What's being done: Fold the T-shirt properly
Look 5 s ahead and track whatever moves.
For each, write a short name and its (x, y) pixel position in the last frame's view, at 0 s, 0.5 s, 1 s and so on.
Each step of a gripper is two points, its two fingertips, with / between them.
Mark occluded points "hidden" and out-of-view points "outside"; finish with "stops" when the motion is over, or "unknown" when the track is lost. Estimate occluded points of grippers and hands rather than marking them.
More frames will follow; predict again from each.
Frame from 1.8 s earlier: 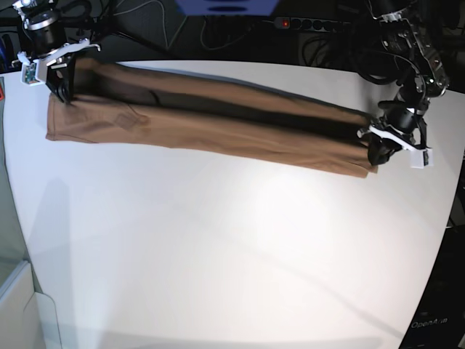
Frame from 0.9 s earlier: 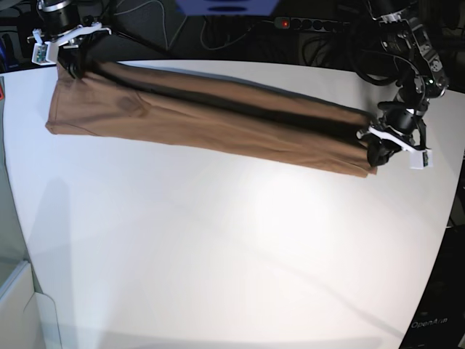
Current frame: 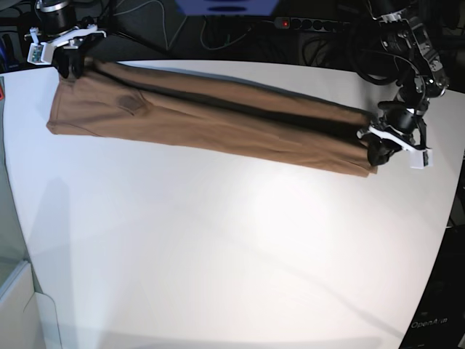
brown T-shirt: (207, 116) (207, 116) (206, 116) (206, 116) (206, 116) (206, 116) (206, 116) (211, 115) (215, 119) (217, 123) (217, 123)
robot's left gripper: (374, 164)/(372, 164) (373, 158)/(371, 158) (375, 151)/(355, 151) (381, 156)/(361, 156) (363, 175)/(361, 175) (352, 155)/(350, 155) (352, 149)/(350, 149) (357, 140)/(356, 140) (367, 134)/(366, 135) (374, 157)/(372, 157) (413, 113)/(397, 117)
robot's right gripper: (77, 80)/(67, 79) (64, 86)/(54, 85) (65, 88)/(54, 87) (62, 91)/(51, 90) (62, 90)/(51, 89) (57, 89)/(46, 88) (63, 98)/(52, 96) (72, 111)/(62, 110) (72, 128)/(63, 127) stops

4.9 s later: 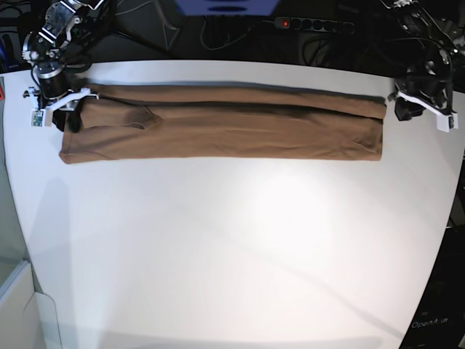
brown T-shirt: (217, 123) (217, 123) (217, 123) (217, 123) (217, 123) (214, 124) (204, 124) (191, 124) (179, 124) stops
robot's left gripper: (410, 116)/(399, 118) (402, 133)/(384, 135) (391, 134)/(375, 137) (380, 134)/(377, 135) (376, 137)/(374, 137) (383, 155)/(380, 155) (352, 154)/(349, 154) (278, 148)/(276, 146) (235, 142)/(233, 140) (214, 135)/(212, 133) (212, 138)/(210, 136)

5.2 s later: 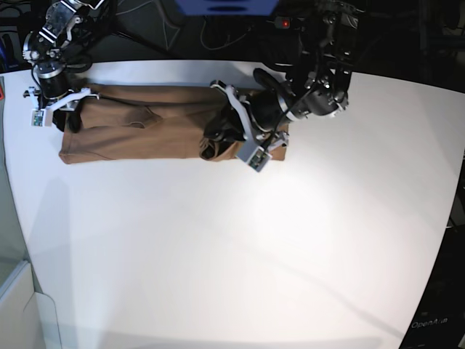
brown T-shirt: (175, 123) (175, 122) (175, 122) (175, 122) (175, 122) (175, 122) (175, 122) (174, 122) (172, 121) (166, 121) (168, 120)
robot's left gripper: (212, 134)/(210, 133) (219, 141)/(202, 126) (228, 141)/(208, 123) (222, 124)/(221, 123) (224, 130)/(223, 130) (218, 132)/(217, 131) (231, 133)/(229, 132) (267, 134)/(265, 134) (269, 139)/(267, 138) (263, 139)/(262, 139) (267, 126)/(266, 126)
robot's right gripper: (73, 128)/(64, 127) (73, 126)/(63, 124) (73, 126)/(63, 125) (73, 126)/(63, 125) (73, 126)/(63, 125) (73, 126)/(63, 124) (72, 126)/(62, 124) (70, 125)/(60, 124) (70, 125)/(60, 124) (63, 124)/(53, 124) (47, 123)/(36, 123)

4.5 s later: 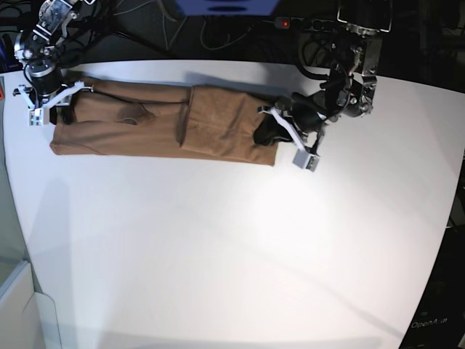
brown T-shirt: (166, 121) (168, 120) (170, 119) (172, 118) (172, 118) (172, 118) (180, 120) (182, 120) (182, 120) (188, 124) (198, 129)
robot's left gripper: (263, 139)/(261, 139) (266, 127)/(265, 126) (276, 123)/(275, 122) (276, 123)/(275, 123) (276, 124)/(275, 123) (277, 124)/(276, 124) (286, 127)/(285, 127) (286, 127)/(285, 127) (286, 127)/(285, 127) (286, 127)/(285, 127) (285, 135)/(285, 135)
robot's right gripper: (64, 124)/(54, 124) (47, 127)/(36, 126) (50, 125)/(28, 123) (33, 133)/(11, 131) (52, 149)/(30, 150) (66, 130)/(48, 130) (80, 129)/(61, 130) (96, 132)/(77, 132) (97, 132)/(95, 132) (88, 152)/(85, 153) (117, 144)/(114, 145)

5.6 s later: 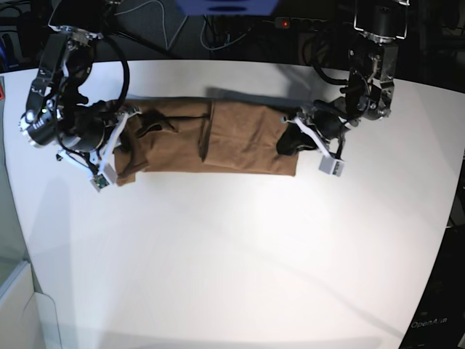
brown T-shirt: (204, 137) (225, 141) (237, 144) (245, 145) (250, 144) (258, 142) (264, 140) (265, 140) (266, 139) (272, 137) (274, 135)
robot's left gripper: (286, 147)/(285, 147) (286, 149)/(285, 148) (286, 149)/(285, 148) (286, 148)/(285, 148) (289, 149)/(288, 149) (319, 162)/(317, 161) (360, 137)/(359, 137) (351, 134)/(349, 133) (348, 132)/(346, 132) (349, 126)/(348, 126) (355, 126)/(354, 126)
robot's right gripper: (131, 148)/(128, 150) (190, 150)/(187, 152) (259, 146)/(256, 149) (283, 154)/(280, 157) (284, 155)/(281, 158) (289, 153)/(286, 156) (303, 140)/(301, 143) (303, 140)/(301, 143) (307, 136)/(297, 147) (313, 126)/(292, 150) (302, 139)/(282, 163)

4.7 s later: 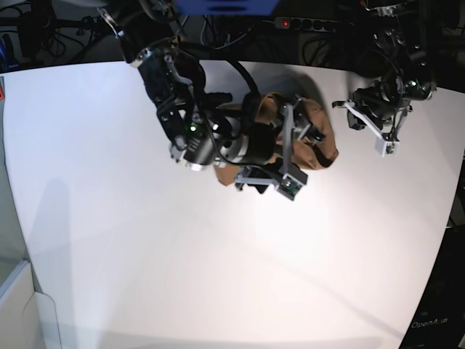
brown T-shirt: (274, 137) (274, 135) (274, 133) (272, 132) (255, 142) (235, 154) (221, 157) (200, 154) (197, 149) (201, 147) (202, 147)
robot's left gripper: (354, 126)/(353, 126) (357, 126)/(356, 126) (351, 112)/(350, 111) (317, 116)/(316, 116) (313, 126)/(311, 125) (281, 169)/(280, 168) (297, 167)/(296, 166) (251, 158)/(250, 158) (285, 178)/(284, 178) (299, 166)/(298, 164) (282, 151)/(282, 150)
robot's right gripper: (320, 135)/(298, 162) (281, 142)/(276, 149) (253, 149)/(252, 150) (251, 164)/(251, 164) (250, 179)/(250, 180) (196, 185)/(196, 185) (175, 194)/(175, 195) (173, 189)/(173, 189) (176, 172)/(175, 173) (177, 170)/(177, 170) (181, 176)/(181, 177)

